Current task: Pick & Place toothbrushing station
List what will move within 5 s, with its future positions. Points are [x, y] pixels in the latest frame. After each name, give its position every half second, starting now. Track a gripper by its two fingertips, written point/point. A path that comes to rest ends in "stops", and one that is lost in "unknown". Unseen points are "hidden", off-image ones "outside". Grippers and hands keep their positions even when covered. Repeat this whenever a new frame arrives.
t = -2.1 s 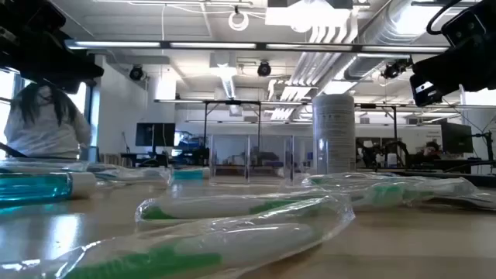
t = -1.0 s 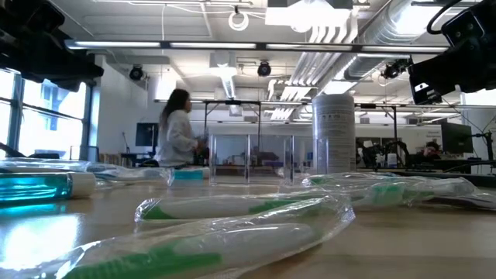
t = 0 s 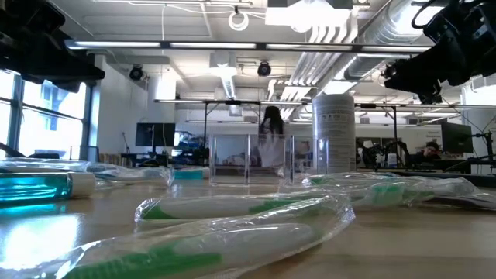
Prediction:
small blue mouthwash bottle: [401, 181] [401, 181] [401, 181] [401, 181] [401, 181] [401, 181] [401, 181] [372, 143] [337, 98] [298, 72] [271, 95]
robot's right gripper: [394, 71]/[385, 84] [382, 76]/[384, 86] [389, 121]/[403, 129] [391, 156]/[410, 160] [380, 165]/[399, 169] [376, 179]/[395, 182] [381, 182]/[389, 182] [358, 165]/[364, 165] [313, 71]/[315, 76] [277, 31]/[276, 37] [243, 67]/[243, 72]

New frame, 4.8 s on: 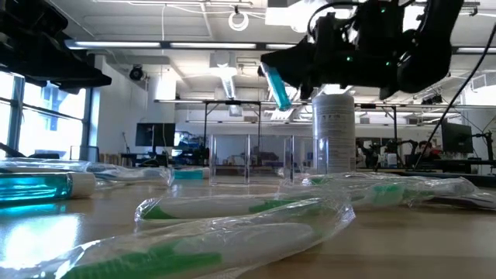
small blue mouthwash bottle: [276, 85] [263, 109] [255, 133] [271, 153] stops
robot's right gripper: [261, 57]/[261, 62] [231, 81]/[232, 86] [233, 107]/[235, 111] [234, 110]/[236, 115] [234, 98]/[235, 102] [269, 77]/[270, 81] [344, 123]/[347, 123] [338, 159]/[344, 155] [343, 182]/[349, 177] [349, 172]/[349, 172] [329, 119]/[329, 119]

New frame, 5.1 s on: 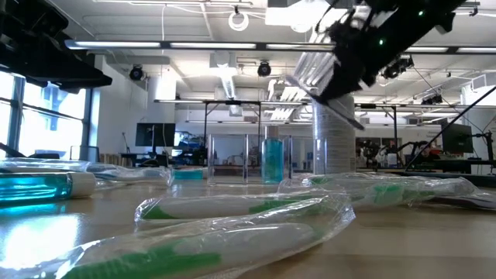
wrapped purple toothbrush: [325, 104] [307, 72] [292, 81] [282, 102] [287, 127] [289, 136] stops
robot's right gripper: [316, 98]/[316, 98] [303, 53]/[303, 53] [281, 90]/[281, 90] [278, 96]/[278, 96] [281, 119]/[282, 121] [280, 114]/[285, 118] [291, 83]/[295, 88] [328, 123]/[336, 123] [329, 151]/[338, 153] [319, 158]/[334, 162] [309, 178]/[324, 179]

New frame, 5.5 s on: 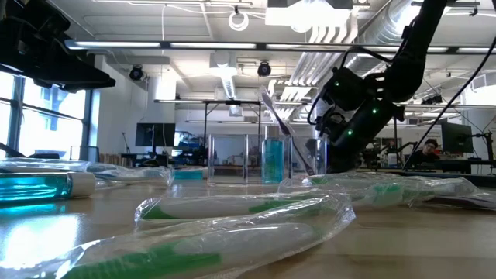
wrapped red toothbrush: hidden [314, 139] [304, 97] [303, 60] [292, 92] [281, 100] [279, 110] [278, 120] [274, 125] [270, 131] [268, 134]
robot's right gripper: [318, 180]/[322, 180] [321, 156]/[321, 156] [318, 92]/[318, 92] [319, 66]/[319, 67] [306, 105]/[306, 106] [292, 107]/[292, 107] [294, 121]/[294, 122] [295, 128]/[295, 129] [295, 129]/[296, 132] [294, 128]/[297, 133] [293, 122]/[296, 126]

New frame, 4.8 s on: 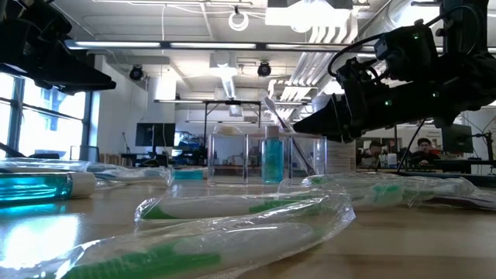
wrapped red toothbrush: [268, 134] [268, 134] [268, 134] [268, 134] [268, 134] [268, 134] [268, 135] [268, 124] [254, 106] [254, 100] [270, 113]
robot's left gripper: [111, 87]/[106, 83] [118, 82]/[115, 78] [138, 78]/[134, 71] [167, 108]/[167, 103] [213, 126]/[212, 119] [233, 135]/[231, 127] [233, 137]/[231, 130] [232, 132]/[232, 131] [223, 86]/[223, 85] [227, 52]/[227, 52] [245, 90]/[245, 90]
robot's right gripper: [294, 126]/[296, 130] [294, 108]/[295, 112] [298, 66]/[298, 73] [298, 68]/[298, 75] [299, 76]/[298, 82] [299, 85]/[299, 91] [299, 85]/[299, 91] [300, 88]/[299, 93] [301, 99]/[301, 103] [304, 63]/[304, 66] [304, 67]/[304, 70]

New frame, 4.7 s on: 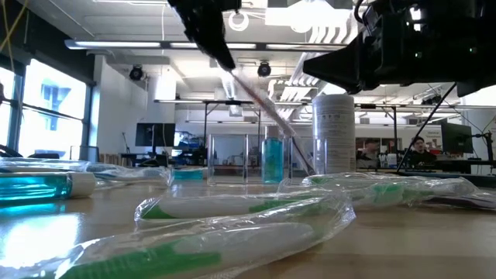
wrapped red toothbrush: [260, 102] [277, 120] [287, 129] stops
robot's left gripper: [233, 70]/[233, 70] [253, 90]/[254, 89] [273, 87]/[274, 86] [275, 73]/[278, 71] [210, 51]/[210, 46] [184, 108]/[177, 108] [206, 141]/[204, 143] [209, 158]/[208, 160] [209, 163]/[208, 166] [204, 174]/[203, 177] [203, 178]/[203, 180]
robot's right gripper: [304, 64]/[304, 67] [304, 70]/[304, 73] [304, 71]/[304, 74] [305, 69]/[305, 72] [306, 70]/[305, 73] [306, 70]/[305, 73] [305, 74]/[305, 77] [305, 76]/[305, 78] stops

